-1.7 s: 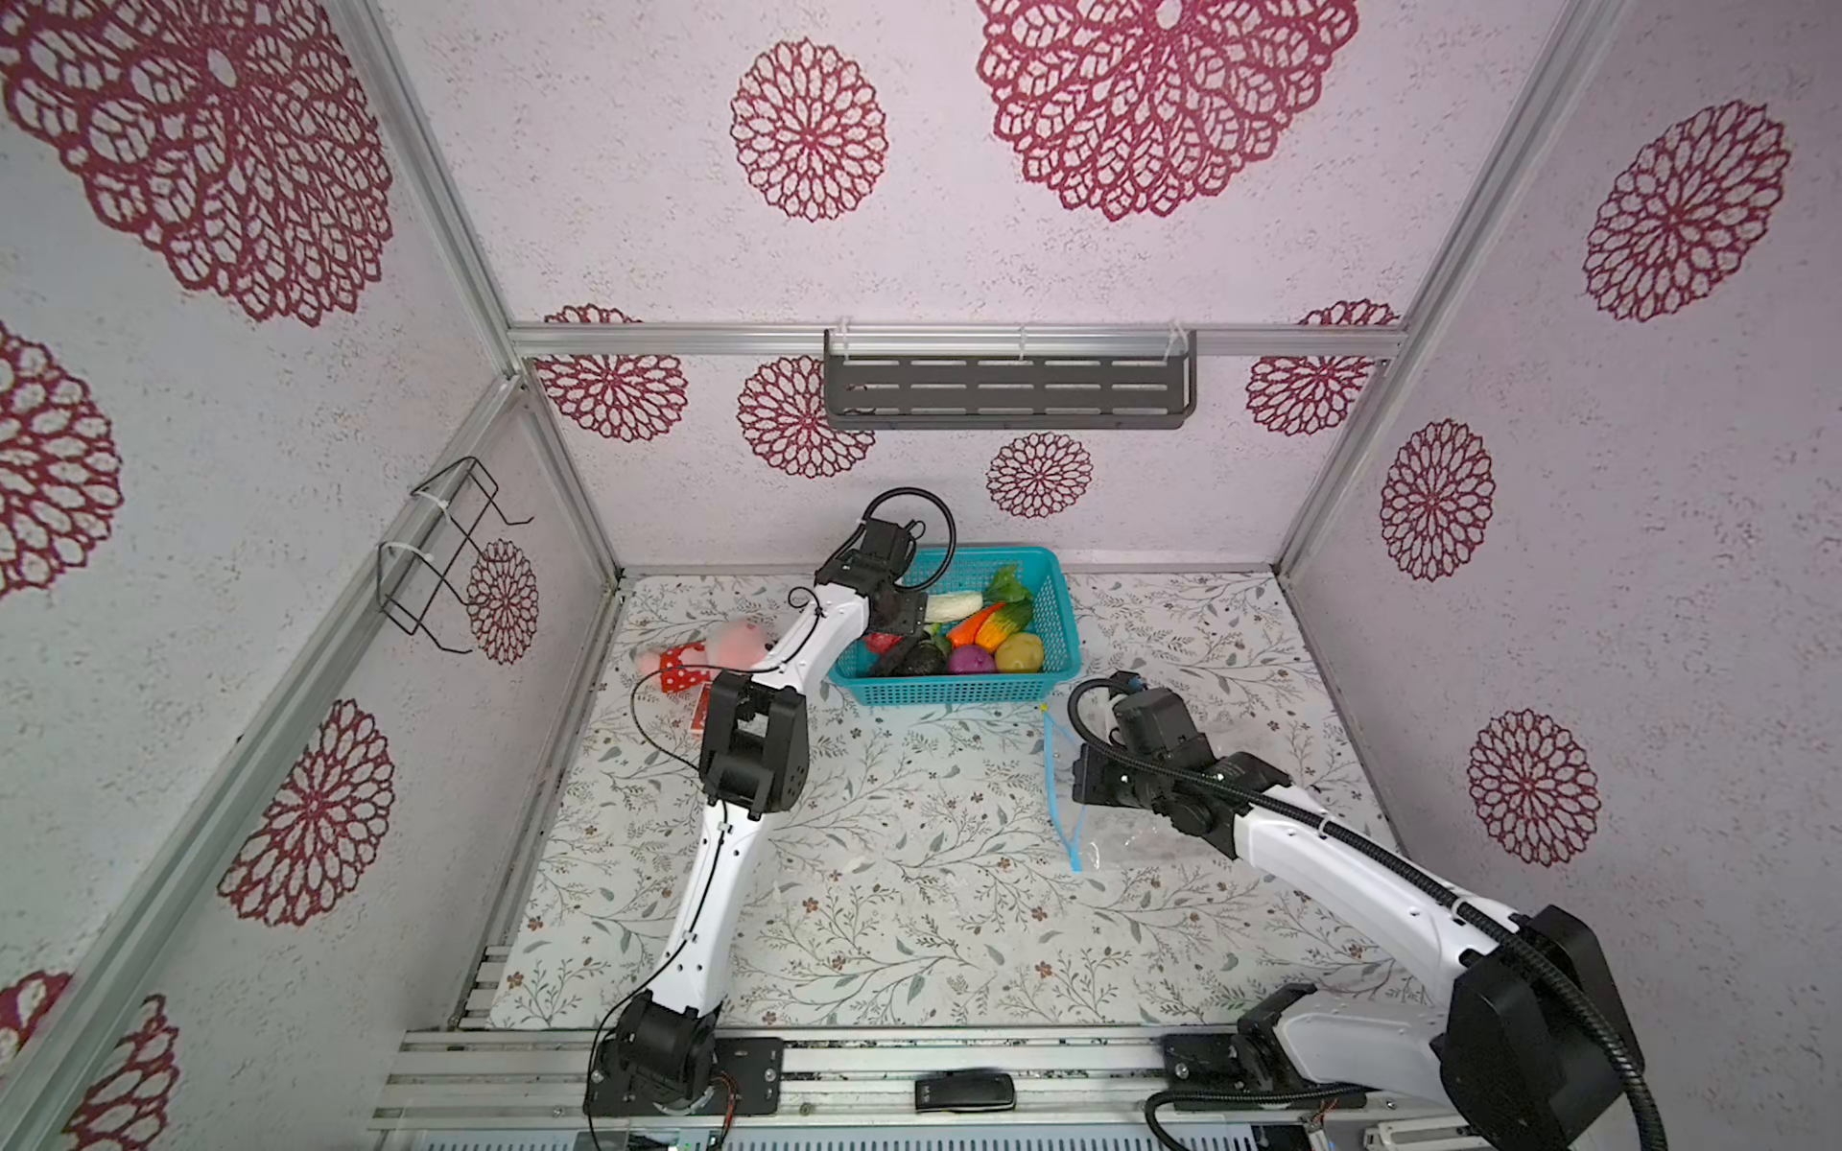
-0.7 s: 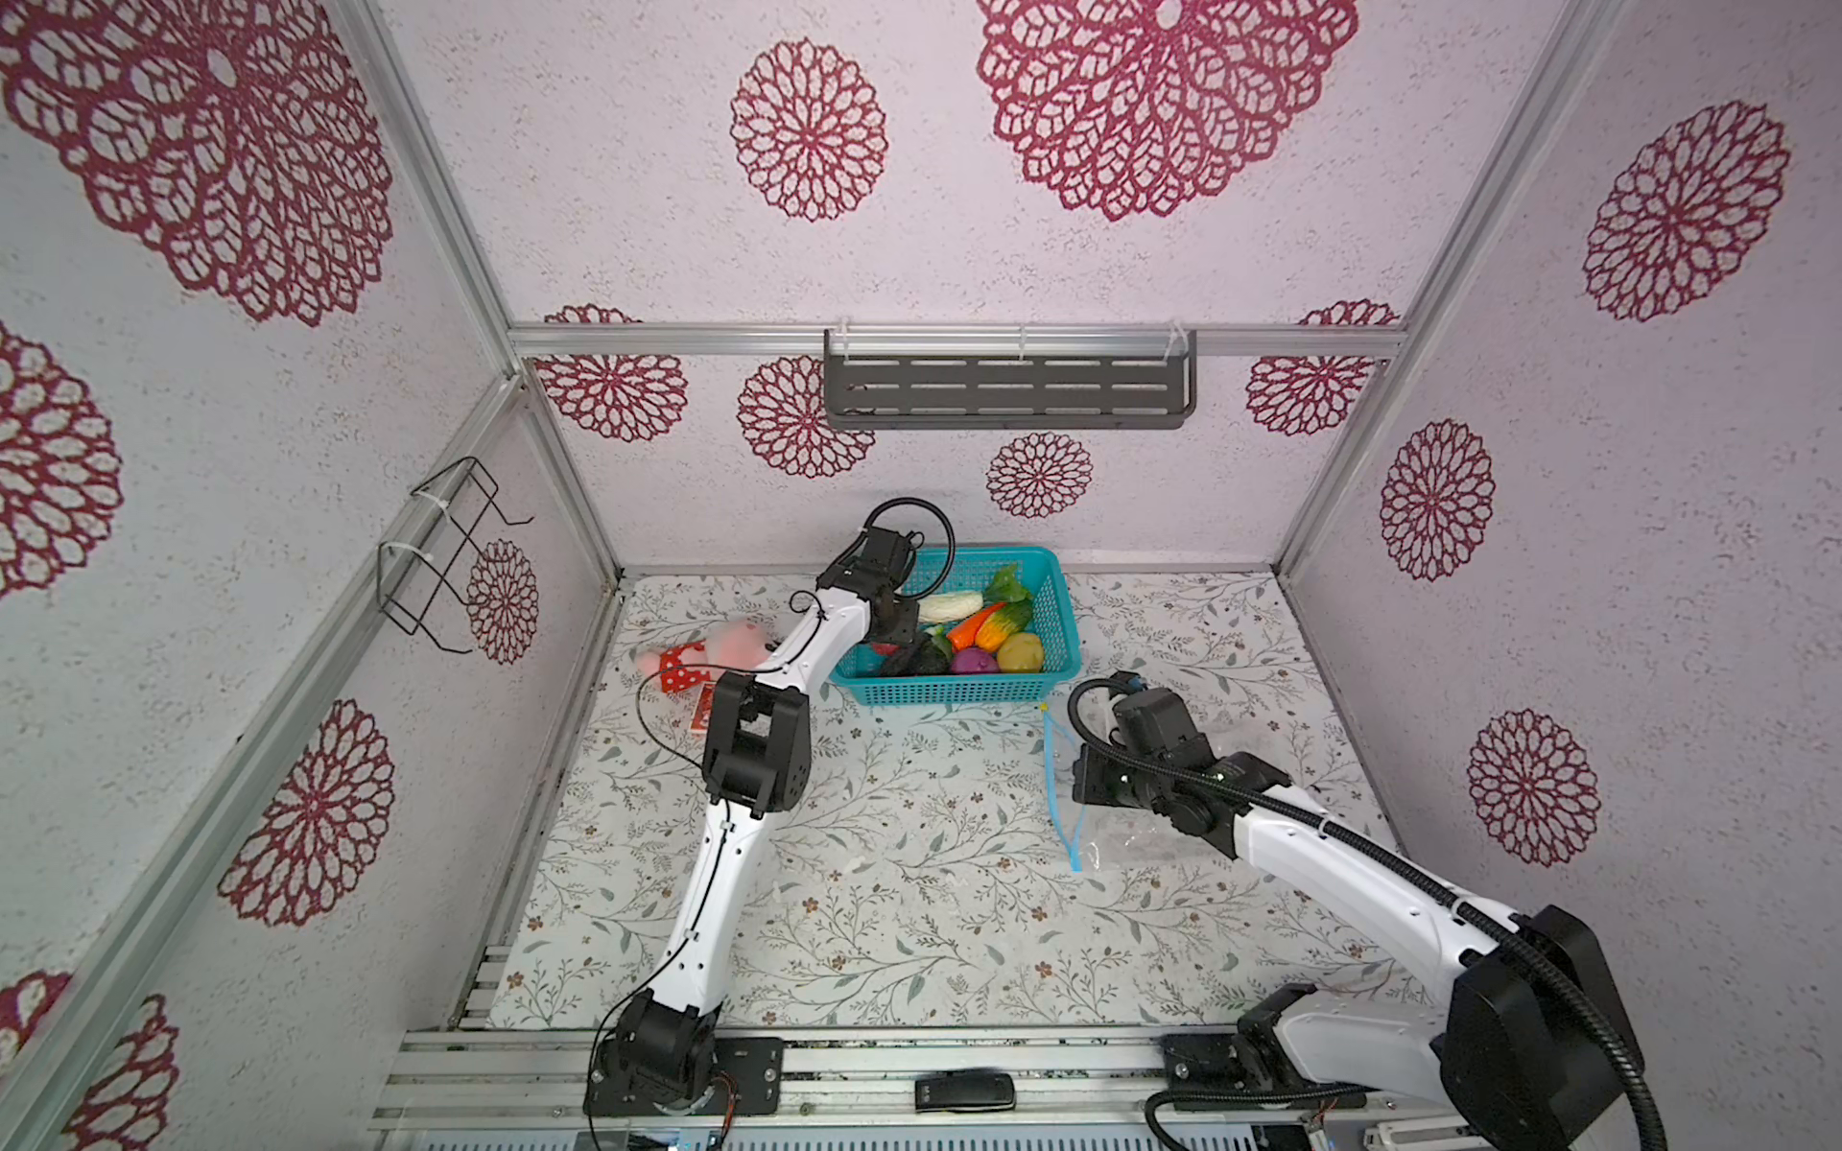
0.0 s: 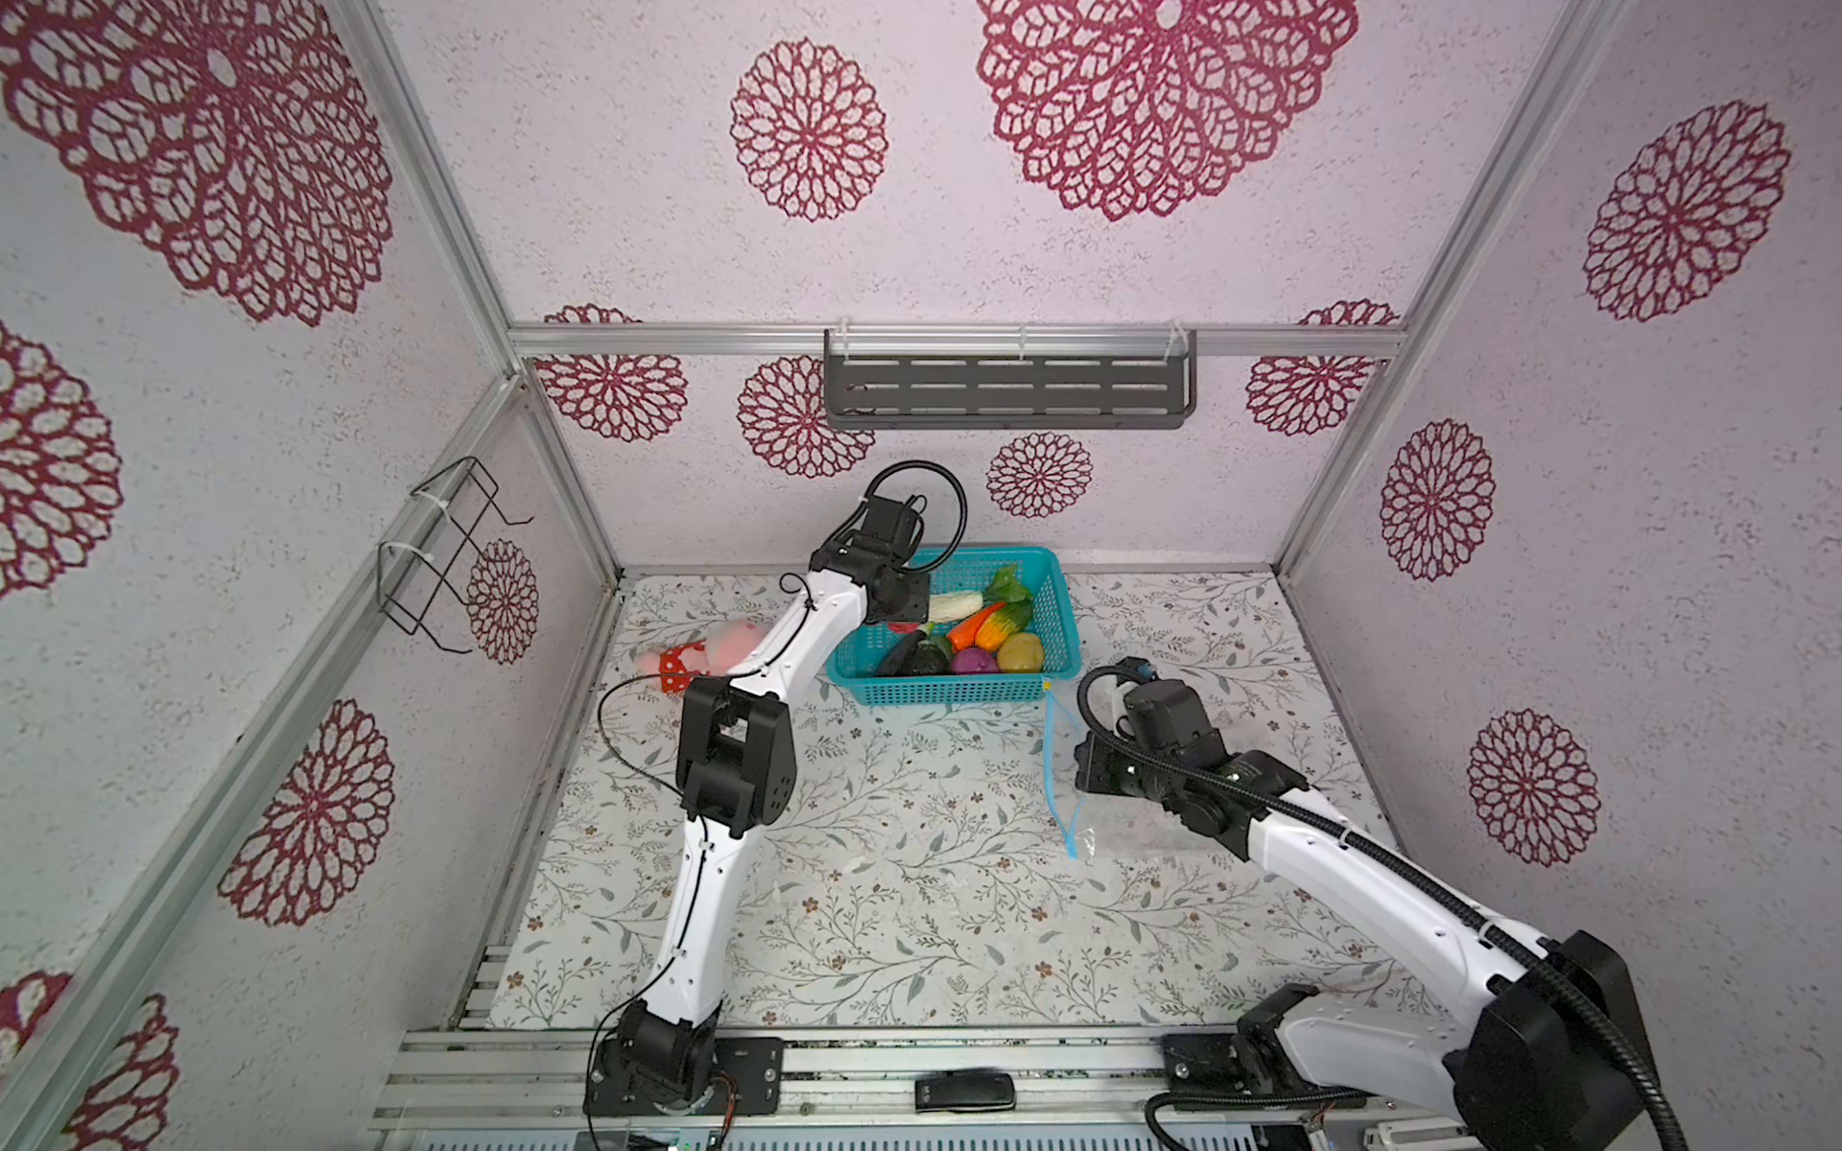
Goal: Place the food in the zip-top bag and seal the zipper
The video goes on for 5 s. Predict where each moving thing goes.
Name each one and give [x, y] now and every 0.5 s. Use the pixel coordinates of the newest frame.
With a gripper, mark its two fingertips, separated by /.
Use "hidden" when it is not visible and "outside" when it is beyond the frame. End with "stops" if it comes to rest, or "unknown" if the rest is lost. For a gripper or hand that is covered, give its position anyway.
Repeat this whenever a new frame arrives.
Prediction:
red toy tomato: [901, 619] [952, 649] [1009, 676] [1038, 691] [1056, 703] [1059, 709] [1059, 715] [1065, 726] [1097, 759] [1135, 786] [1178, 789]
robot's left gripper: [888, 603]/[923, 604] [928, 628]/[966, 628] [994, 671]/[1030, 671] [1034, 693]/[1066, 689] [1044, 698]/[1076, 692] [1039, 713]/[1071, 707] stops
robot's right gripper: [1078, 753]/[1080, 753] [1087, 746]/[1089, 747] [1093, 730]/[1095, 731] [1091, 716]/[1093, 717] stops

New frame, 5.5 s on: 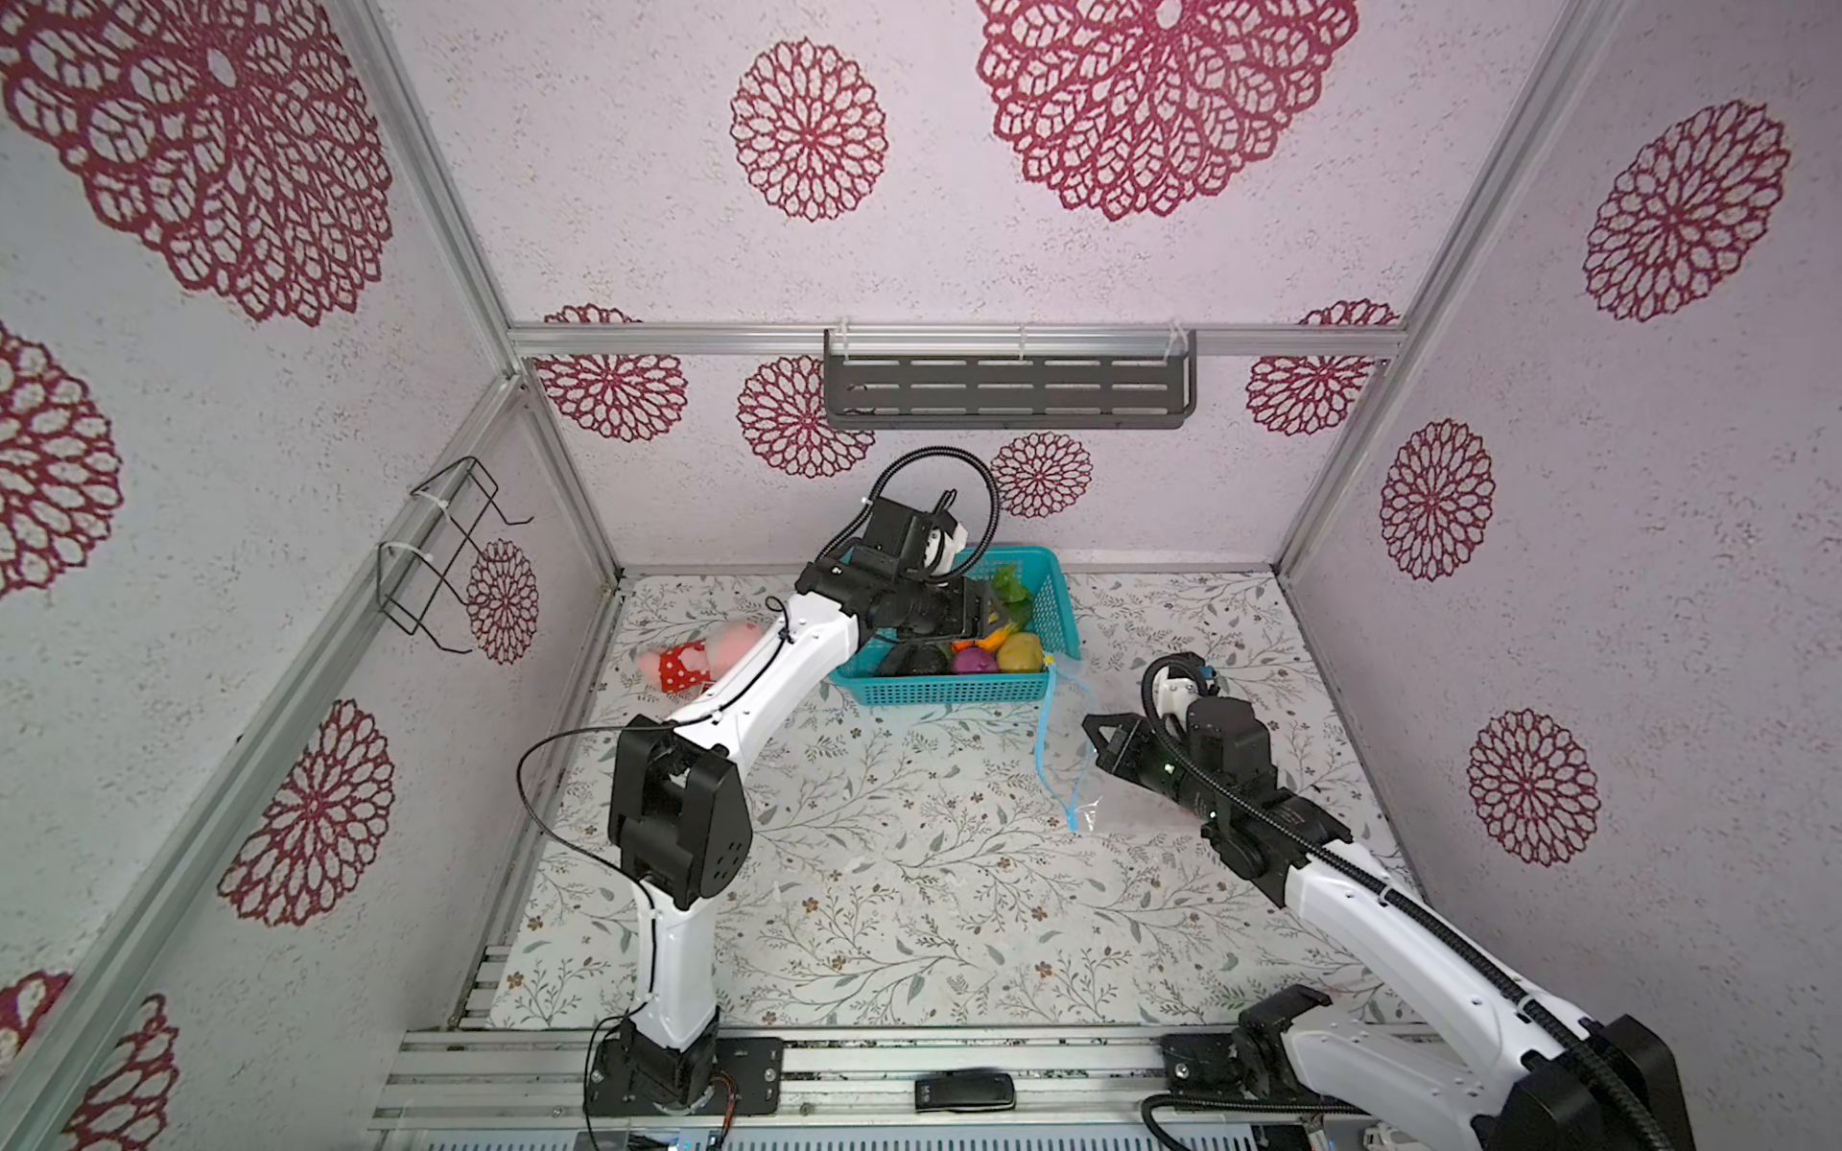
robot's left gripper: [964, 625]/[1006, 620] [893, 644]/[935, 642] [893, 641]/[933, 650] [894, 649]/[938, 663] [897, 651]/[938, 665] [896, 652]/[928, 664] [897, 649]/[922, 658] [894, 633]/[925, 644] [894, 652]/[937, 673] [892, 660]/[914, 672] [892, 640]/[911, 650]

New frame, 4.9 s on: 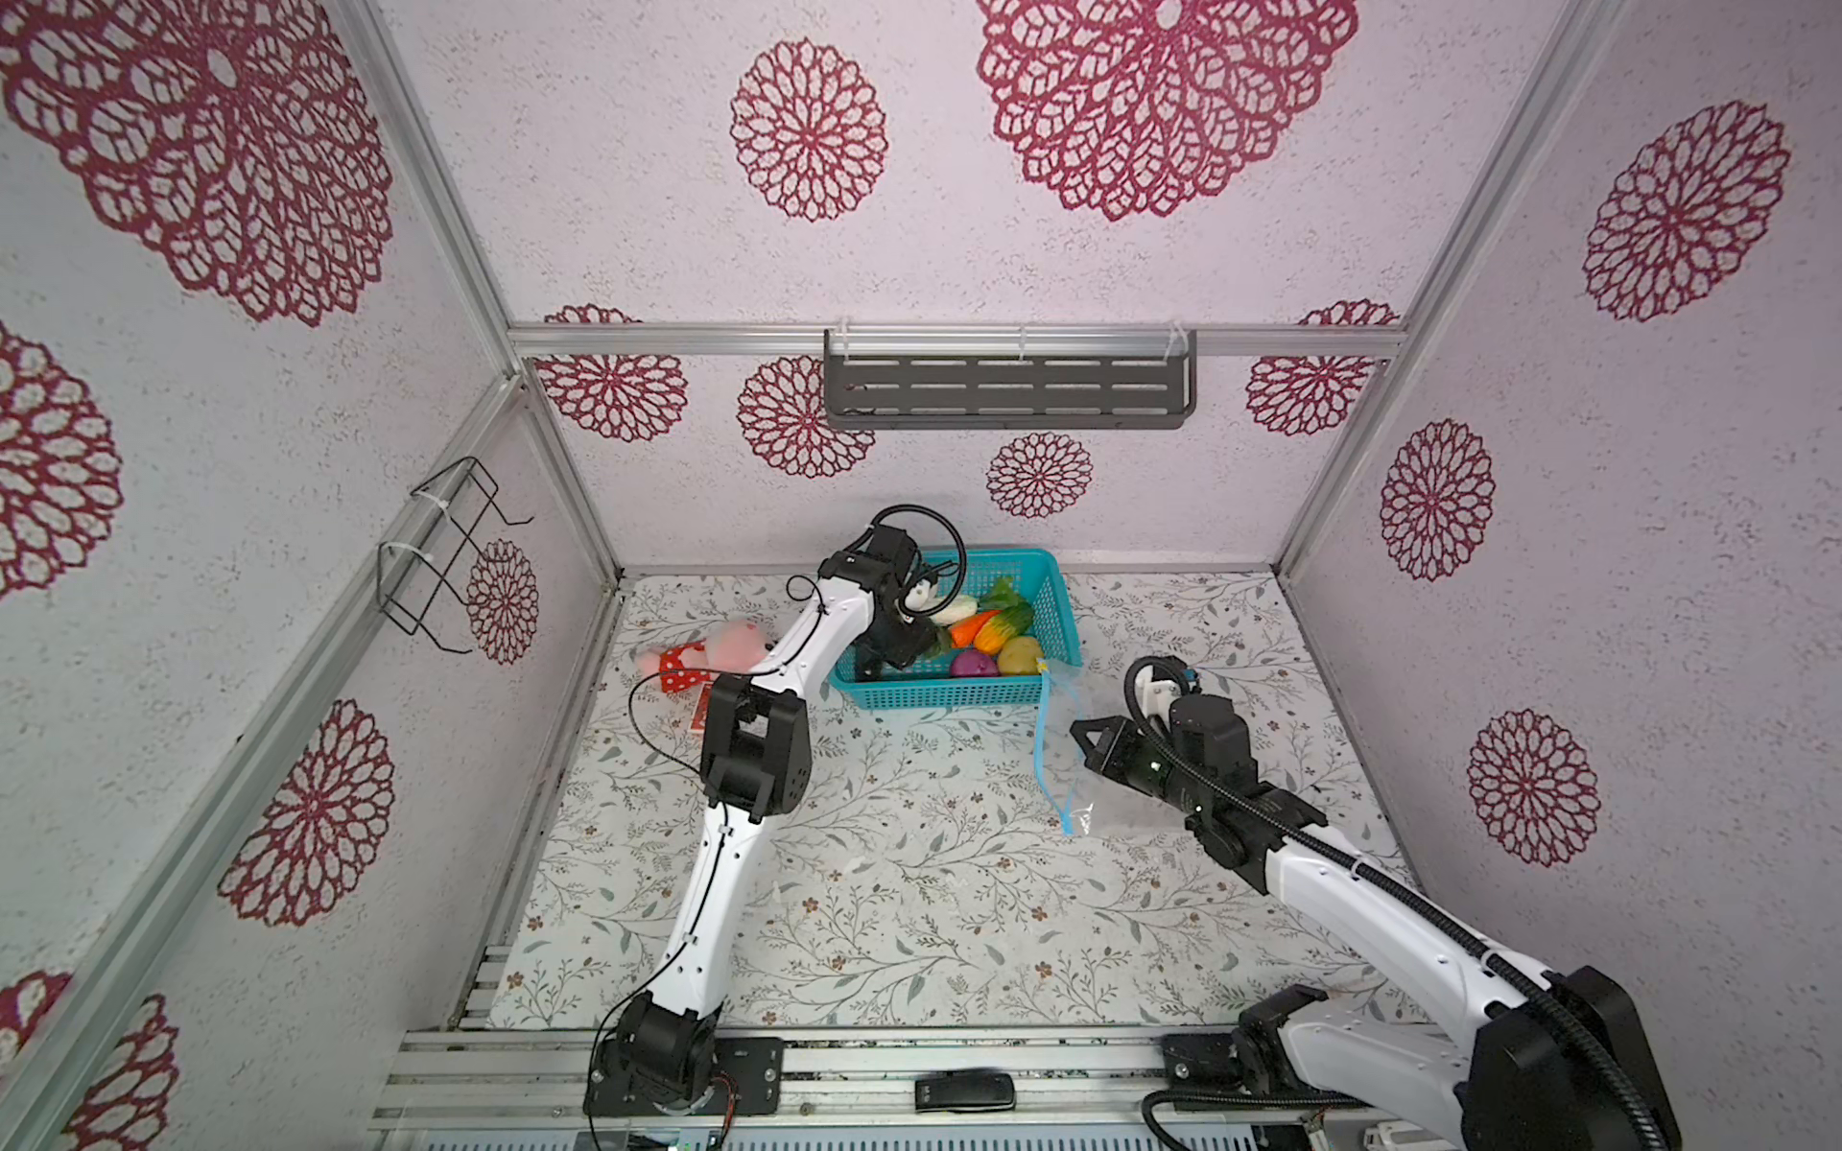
dark toy avocado: [910, 642] [907, 616] [956, 654] [1000, 695] [1023, 712] [1039, 727] [1046, 765] [1098, 786] [1139, 784] stops
robot's left gripper: [891, 650]/[911, 660] [895, 618]/[915, 627] [930, 647]/[950, 657] [972, 715]/[993, 727] [993, 737]/[1013, 748] [1008, 753]/[1028, 765] [1003, 753]/[1032, 770] [997, 757]/[1027, 775] [967, 709]/[1005, 723] [895, 641]/[943, 650] [867, 639]/[912, 647]

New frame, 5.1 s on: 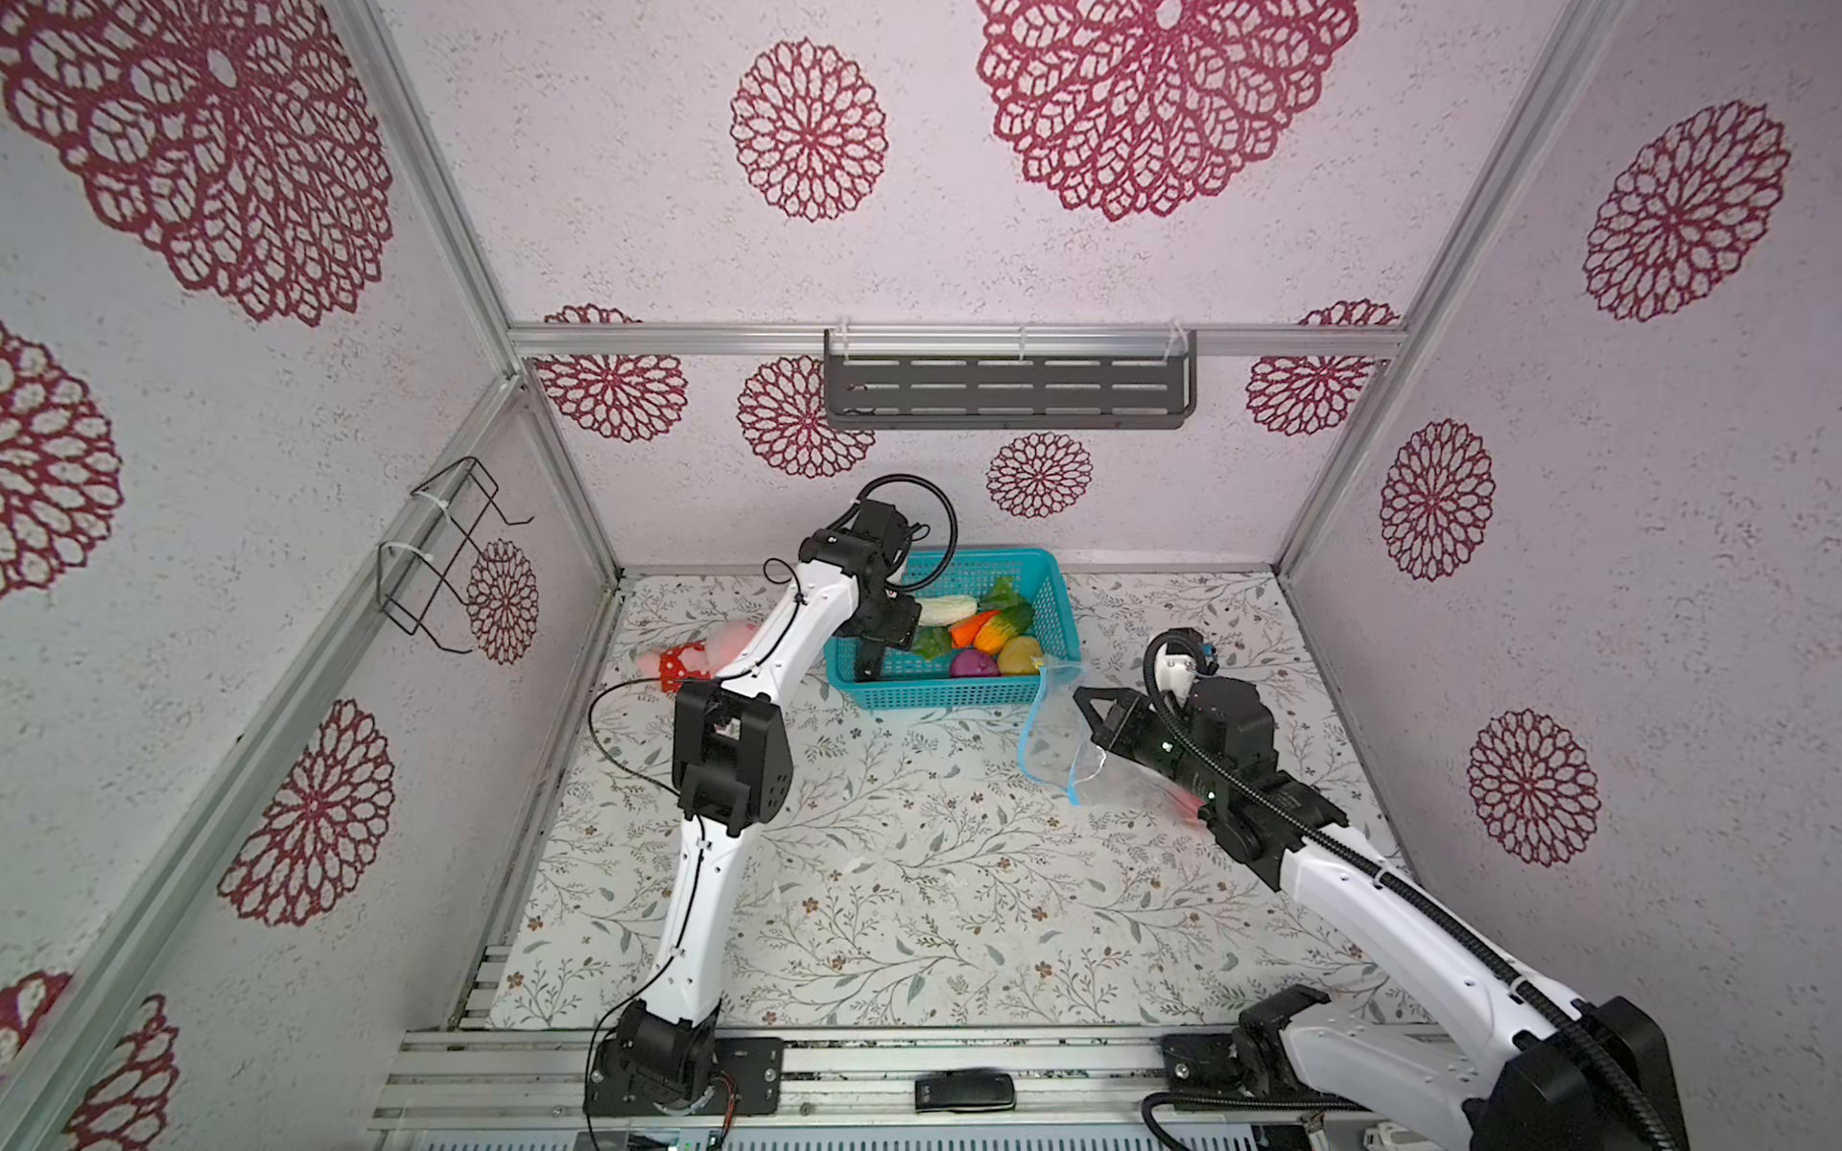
dark toy eggplant: [869, 653] [869, 653] [872, 653] [881, 653] [881, 653] [881, 646] [897, 639] [920, 643] [957, 690] [987, 728] [996, 737]
robot's left gripper: [864, 633]/[908, 641] [863, 632]/[903, 644] [867, 635]/[900, 645] [869, 641]/[904, 651] [872, 646]/[898, 653] [872, 636]/[895, 640] [879, 625]/[901, 629] [920, 617]/[942, 621] [957, 684]/[980, 691] [978, 723]/[1000, 732] [985, 735]/[1007, 743]

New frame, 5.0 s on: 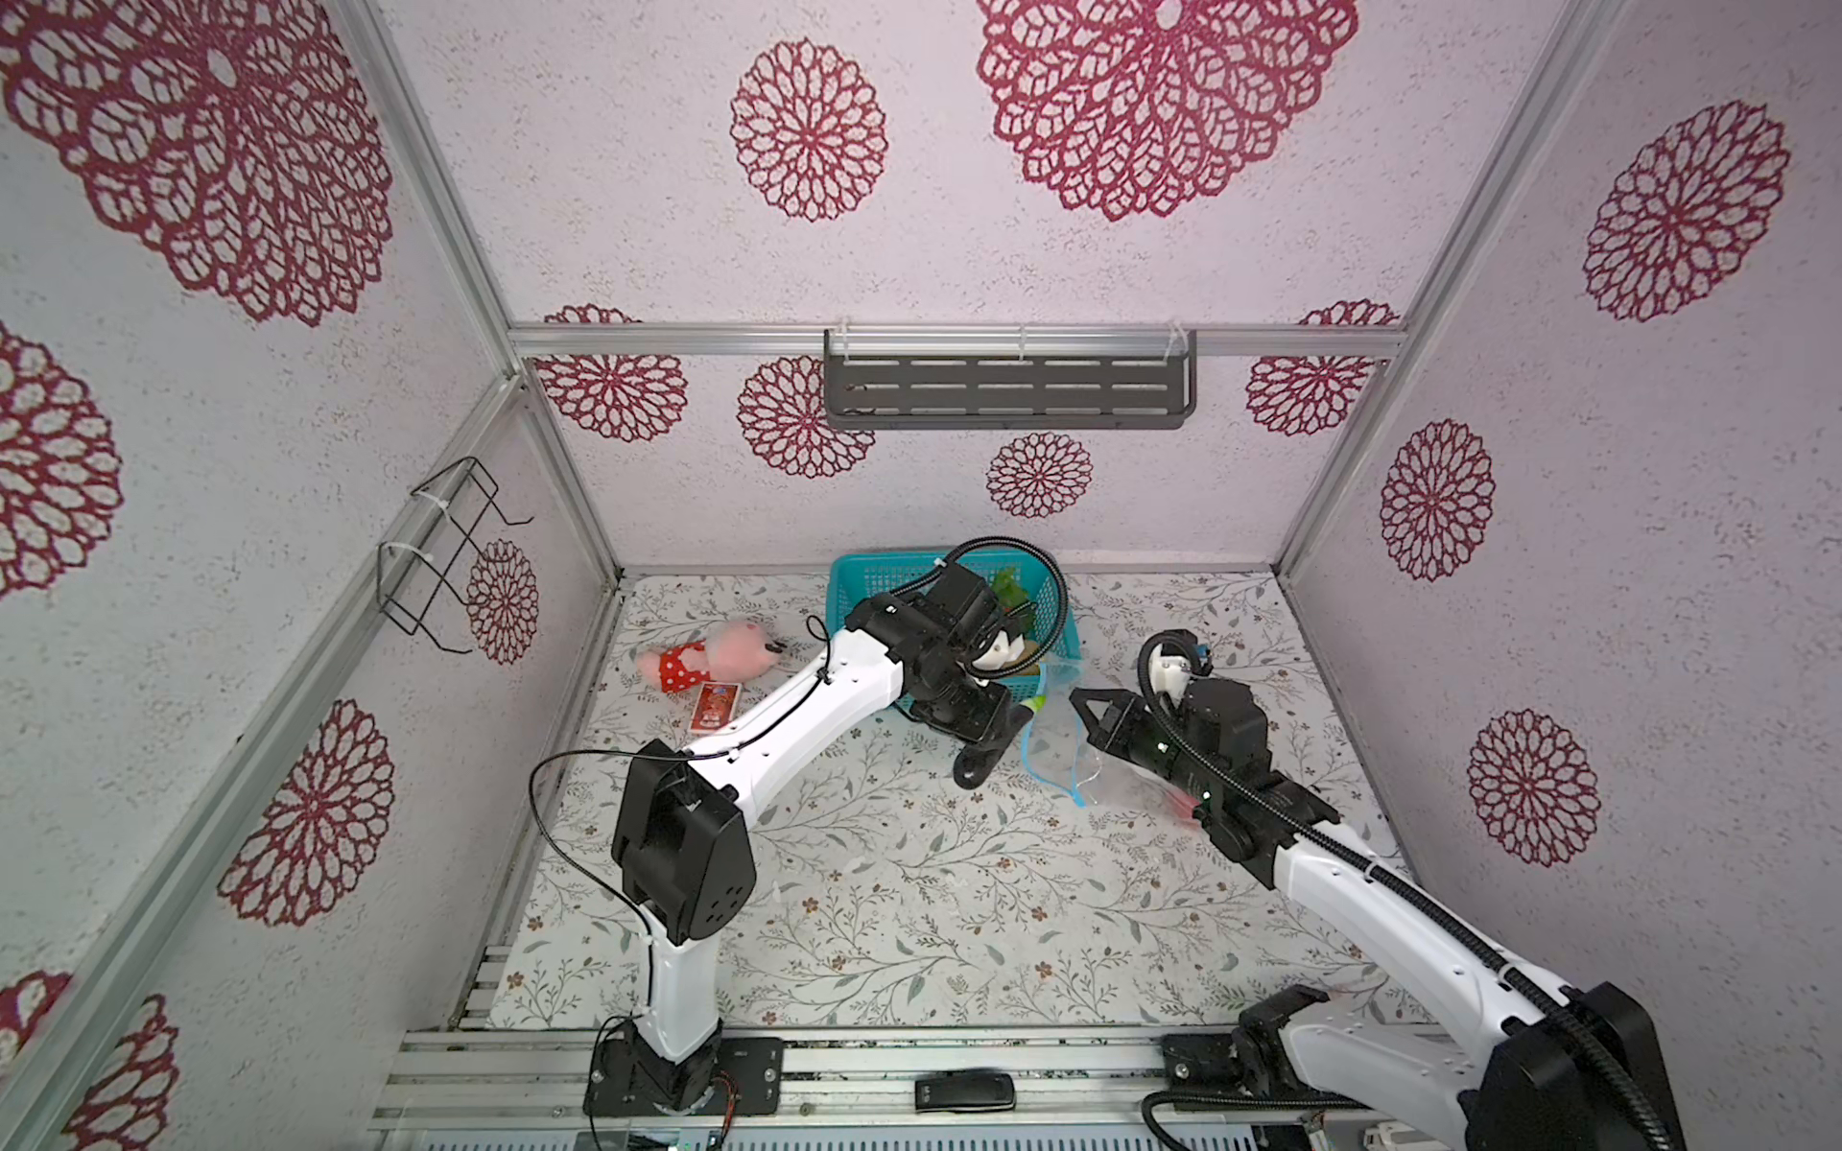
dark toy eggplant: [996, 737] [1010, 731] [1020, 724] [1027, 716] [1033, 714] [1033, 716] [1087, 756] [1120, 780] stops
robot's left gripper: [985, 735]/[1007, 743] [1000, 726]/[1021, 733] [1010, 719]/[1031, 725] [1018, 712]/[1040, 717] [1024, 708]/[1047, 712] [1023, 710]/[1049, 714] [1018, 709]/[1053, 716] [1009, 704]/[1046, 712] [959, 644]/[1000, 651] [945, 643]/[988, 651] [937, 646]/[986, 652]

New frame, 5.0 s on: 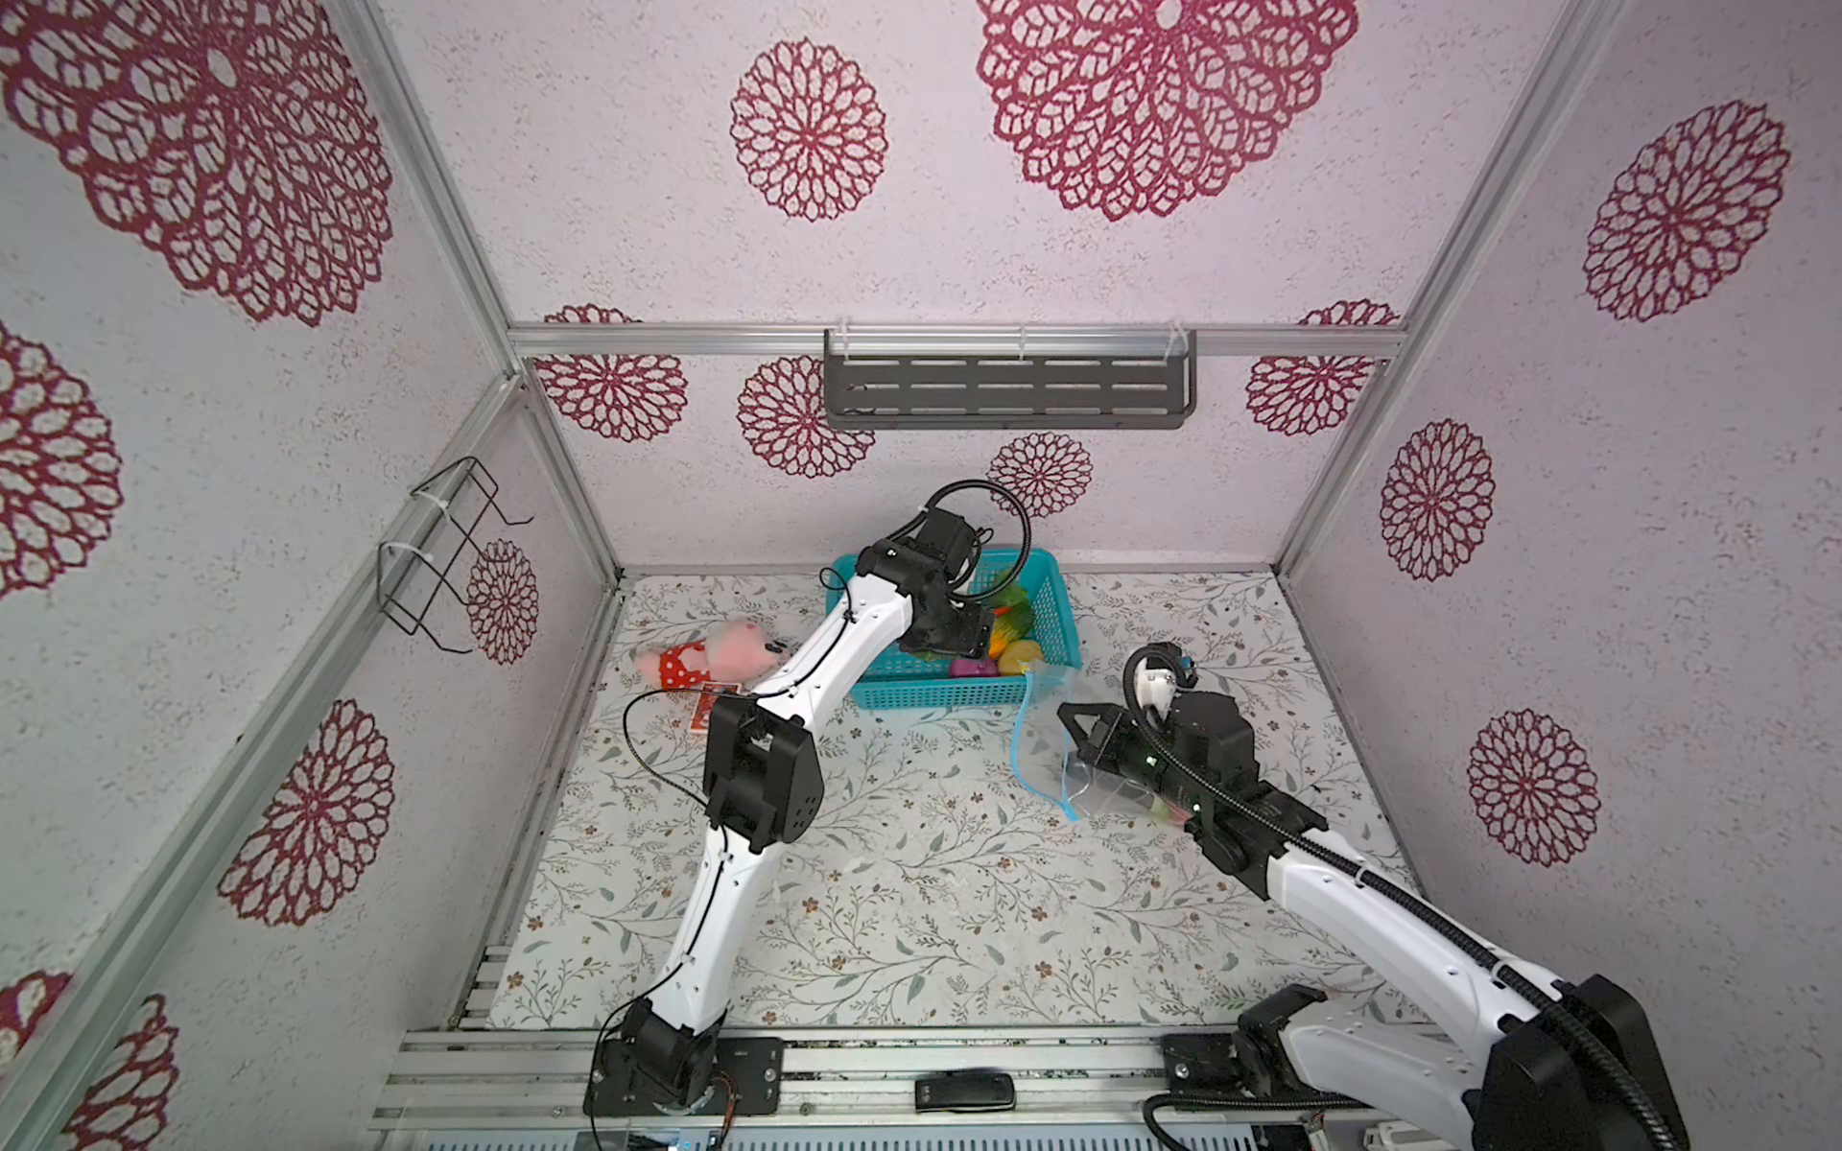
robot's left gripper: [937, 646]/[986, 652] [932, 664]/[981, 666] [927, 673]/[977, 673] [924, 676]/[974, 673] [924, 673]/[974, 670] [929, 677]/[978, 672] [934, 674]/[972, 670] [892, 673]/[929, 667] [926, 664]/[979, 663] [938, 657]/[994, 655] [943, 672]/[989, 670]

